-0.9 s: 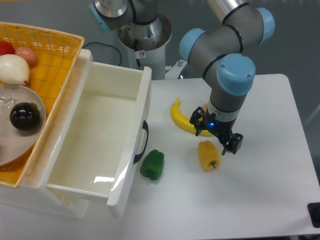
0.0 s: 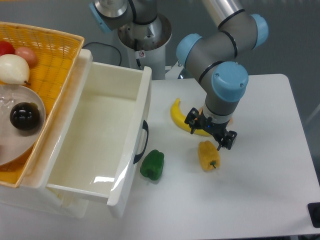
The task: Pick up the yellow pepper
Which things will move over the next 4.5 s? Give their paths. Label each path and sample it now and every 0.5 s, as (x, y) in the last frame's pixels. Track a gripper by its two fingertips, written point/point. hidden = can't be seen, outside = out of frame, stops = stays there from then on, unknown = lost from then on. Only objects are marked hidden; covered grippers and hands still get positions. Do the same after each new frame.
yellow bell pepper: (209, 155) (209, 155) (209, 155) (209, 155) (209, 155) (209, 156) (210, 156) (210, 157) (207, 153) (197, 143)
gripper: (218, 147)/(194, 131) (219, 154)/(193, 143) (229, 155)/(201, 150) (228, 154)/(202, 152) (225, 155)/(199, 153) (224, 158)/(199, 156) (217, 159)/(202, 158) (217, 160)/(206, 159) (215, 156)/(204, 152) (198, 146)/(190, 138)

